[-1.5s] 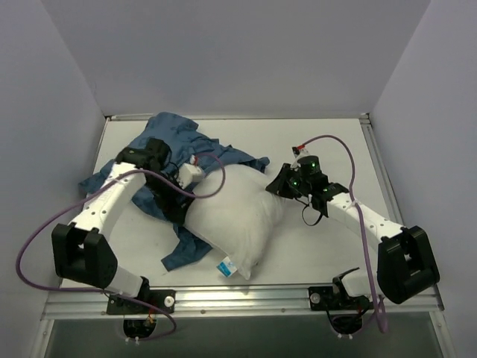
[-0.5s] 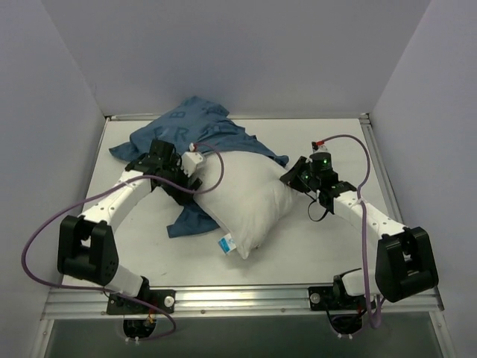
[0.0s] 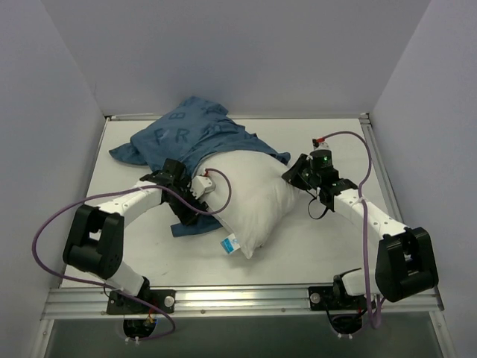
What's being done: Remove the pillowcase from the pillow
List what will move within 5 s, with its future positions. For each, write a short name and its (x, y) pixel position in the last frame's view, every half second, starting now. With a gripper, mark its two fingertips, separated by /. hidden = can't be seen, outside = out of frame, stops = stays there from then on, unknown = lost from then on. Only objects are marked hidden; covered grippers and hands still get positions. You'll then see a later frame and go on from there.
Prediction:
blue pillowcase: (191, 149) (191, 143) (191, 136) (191, 136) (191, 136) (192, 136) (187, 136) (183, 136) (191, 159) (194, 171) (195, 173)
white pillow: (230, 177) (228, 170) (225, 163) (225, 163) (224, 162) (222, 166) (215, 172) (219, 174) (234, 193) (243, 201) (249, 198)
robot's left gripper: (185, 206)/(196, 224) (191, 203)/(191, 203) (187, 185)/(187, 185) (187, 186)/(187, 186) (184, 182)/(184, 182) (159, 149)/(159, 149) (144, 137)/(144, 137) (142, 134)/(142, 134) (131, 146)/(148, 155) (120, 155)/(141, 157) (98, 174)/(120, 181)
robot's right gripper: (283, 175)/(284, 176) (237, 175)/(261, 165) (205, 212)/(225, 187) (207, 199)/(229, 181) (233, 192)/(234, 192) (245, 198)/(246, 198) (248, 210)/(250, 210) (265, 206)/(267, 206) (280, 224)/(282, 224) (285, 231)/(287, 231) (292, 223)/(294, 222)

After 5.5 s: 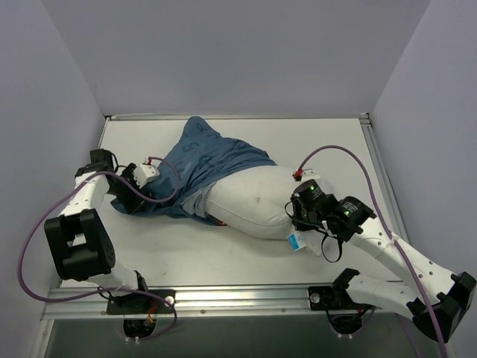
blue pillowcase: (195, 173) (191, 169) (168, 169) (167, 176) (172, 184) (179, 191) (174, 166) (165, 170) (169, 183) (175, 193) (177, 199)
white pillow: (249, 198) (249, 190) (238, 186) (238, 193) (238, 206) (233, 230) (236, 226) (228, 226) (229, 229) (233, 232) (237, 234)
robot's left gripper: (135, 191)/(146, 210) (127, 187)/(127, 187) (68, 141)/(68, 141) (88, 145)/(88, 145) (114, 157)/(114, 157) (114, 158)/(114, 158) (75, 92)/(75, 92) (60, 74)/(60, 74) (112, 157)/(132, 163) (78, 113)/(110, 118) (225, 159)/(235, 175)
robot's right gripper: (294, 221)/(295, 221) (298, 209)/(300, 209) (304, 195)/(306, 195) (301, 196)/(313, 196) (265, 160)/(285, 157) (254, 230)/(254, 230) (242, 225)/(242, 225) (236, 223)/(236, 223) (242, 224)/(242, 224) (244, 226)/(244, 226) (248, 226)/(248, 226)

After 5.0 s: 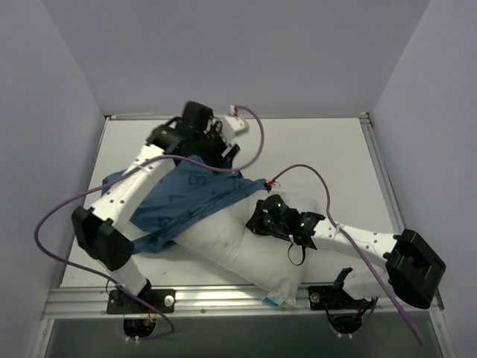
blue pillowcase: (177, 200) (175, 195) (173, 194) (153, 197) (149, 200) (170, 195) (207, 181) (213, 177) (216, 168) (217, 149) (158, 122)
white pillow: (237, 233) (242, 234) (243, 234) (234, 230) (228, 224) (247, 212) (291, 193) (292, 190) (291, 187) (293, 186) (285, 185)
robot's left gripper: (220, 153)/(231, 168) (245, 188)/(248, 193) (236, 166)/(236, 166) (162, 151)/(162, 151) (124, 104)/(147, 117) (140, 199)/(156, 209) (194, 166)/(208, 180) (159, 174)/(173, 190) (159, 187)/(167, 197) (128, 133)/(128, 133) (53, 7)/(53, 7)
robot's right gripper: (248, 226)/(248, 226) (254, 228)/(254, 228) (253, 231)/(253, 231) (250, 231)/(250, 231) (253, 225)/(253, 225) (271, 209)/(271, 209) (289, 164)/(289, 164) (272, 181)/(272, 181) (270, 178)/(270, 178) (276, 176)/(276, 176) (282, 181)/(282, 181)

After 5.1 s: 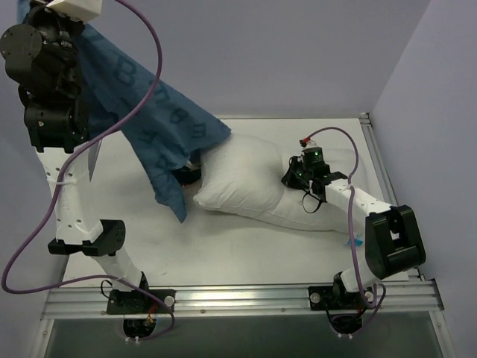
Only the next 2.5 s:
blue pillowcase: (142, 116) (110, 137) (137, 167) (147, 184) stops
robot's left gripper: outside (59, 2)/(59, 2) (147, 133)/(166, 145) (128, 130)/(153, 139) (98, 210)/(127, 215) (92, 228)/(122, 231)
robot's right gripper: (283, 181)/(283, 181) (287, 180)/(287, 180) (285, 175)/(286, 175) (290, 165)/(302, 167) (306, 168)/(333, 174) (324, 174)/(352, 182)

